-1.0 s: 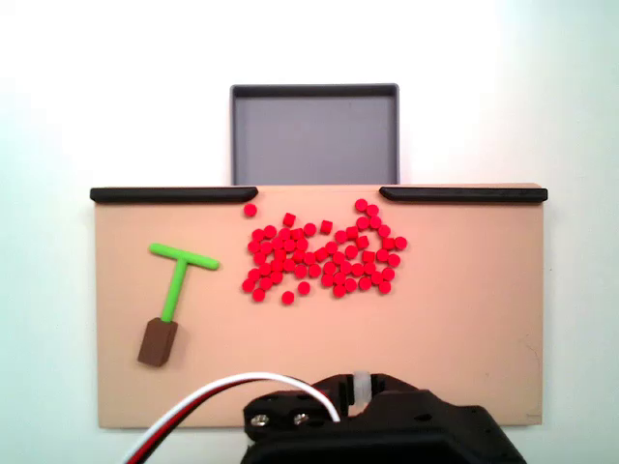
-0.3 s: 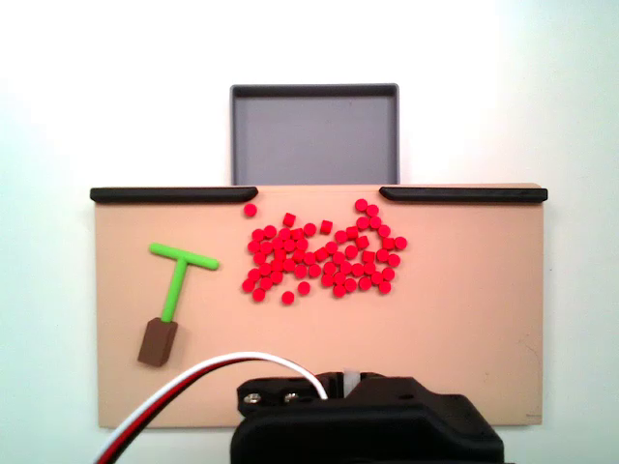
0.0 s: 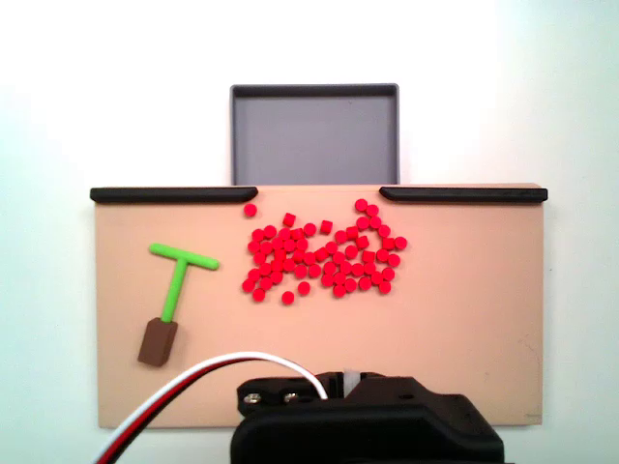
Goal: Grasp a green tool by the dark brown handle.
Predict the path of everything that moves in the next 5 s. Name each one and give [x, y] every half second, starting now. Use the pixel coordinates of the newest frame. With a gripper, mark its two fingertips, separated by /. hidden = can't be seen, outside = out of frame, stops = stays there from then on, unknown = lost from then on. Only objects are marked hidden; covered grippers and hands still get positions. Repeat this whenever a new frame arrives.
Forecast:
black robot gripper: [347, 374]/[356, 374] [347, 374]/[356, 374] [318, 363]/[327, 363] [256, 360]/[265, 360] [195, 356]/[204, 357] [145, 353]/[157, 355] [142, 351]/[168, 357] [139, 350]/[178, 359] [139, 349]/[186, 360] [145, 347]/[185, 355] [151, 345]/[184, 351]

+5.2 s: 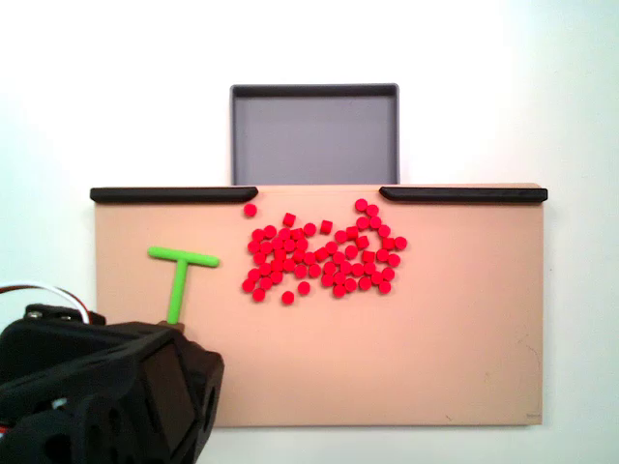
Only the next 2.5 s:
green T-shaped tool with dark brown handle: [176, 305] [232, 296] [288, 288] [326, 292] [307, 316] [307, 316]
black robot gripper: [154, 344]/[184, 349] [215, 334]/[247, 336] [273, 326]/[308, 325] [307, 328]/[342, 331] [291, 352]/[327, 353] [292, 352]/[328, 352]

